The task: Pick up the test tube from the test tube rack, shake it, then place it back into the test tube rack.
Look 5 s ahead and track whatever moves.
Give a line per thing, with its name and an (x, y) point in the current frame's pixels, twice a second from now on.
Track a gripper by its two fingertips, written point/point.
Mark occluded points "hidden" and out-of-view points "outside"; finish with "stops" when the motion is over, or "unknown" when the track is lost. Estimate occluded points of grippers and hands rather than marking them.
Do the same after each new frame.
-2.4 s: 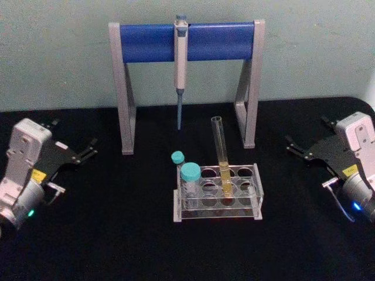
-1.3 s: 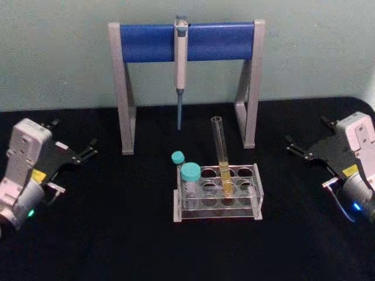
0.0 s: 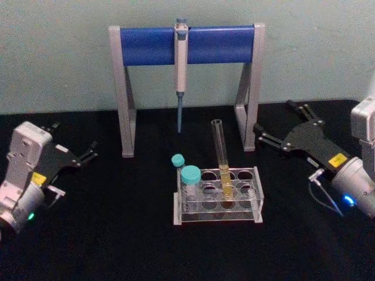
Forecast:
glass test tube with yellow liquid: (223, 160) (223, 160) (223, 160) (223, 160) (223, 159) (224, 159) (225, 158) (225, 157) (232, 125) (238, 105) (241, 96)
robot's right gripper: (257, 129)/(288, 106) (218, 145)/(246, 120) (209, 151)/(236, 129) (209, 153)/(235, 131) (209, 152)/(235, 131) (212, 149)/(231, 133) (219, 144)/(226, 138) (219, 144)/(226, 139) (229, 112)/(235, 107) (245, 80)/(252, 75) (242, 83)/(249, 77)

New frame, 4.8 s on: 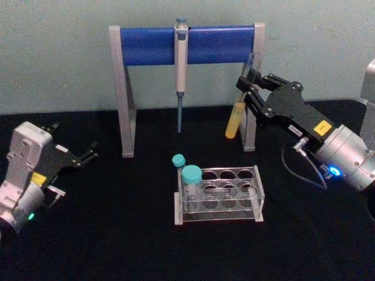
glass test tube with yellow liquid: (242, 95) (240, 98) (248, 115) (252, 126) (246, 111) (240, 96) (260, 106) (271, 112) (246, 101) (239, 133) (246, 119)
robot's right gripper: (243, 82)/(250, 76) (240, 85)/(248, 78) (233, 97)/(239, 90) (261, 117)/(266, 109) (266, 82)/(273, 76) (241, 86)/(247, 79) (260, 119)/(263, 112) (269, 99)/(275, 91) (243, 95)/(249, 87) (240, 123)/(243, 114) (265, 116)/(270, 109)

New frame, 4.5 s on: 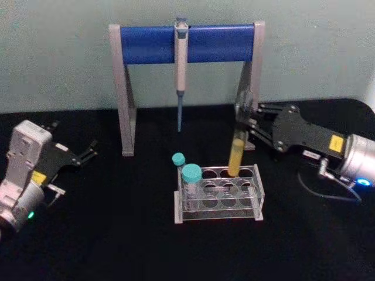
glass test tube with yellow liquid: (239, 133) (246, 119) (253, 105) (249, 108) (245, 111) (240, 119) (234, 135) (230, 143) (228, 150) (227, 156) (226, 161)
robot's right gripper: (240, 123)/(243, 114) (265, 116)/(270, 109) (250, 92)/(256, 85) (234, 110)/(238, 103) (248, 107)/(253, 99) (236, 112)/(242, 104) (231, 127)/(236, 120) (226, 135)/(231, 128) (224, 141)/(229, 134) (222, 146)/(227, 139) (221, 150)/(226, 143)

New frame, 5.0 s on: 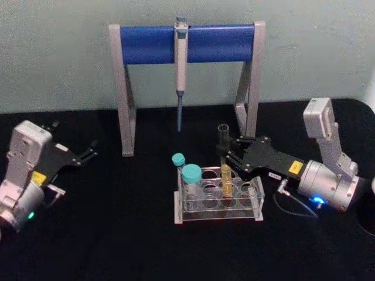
robot's right gripper: (221, 150)/(226, 143) (221, 151)/(226, 145) (221, 151)/(226, 144) (216, 156)/(229, 139) (213, 161)/(233, 135) (219, 143)/(242, 119) (266, 99)/(299, 86) (272, 142)/(305, 127) stops

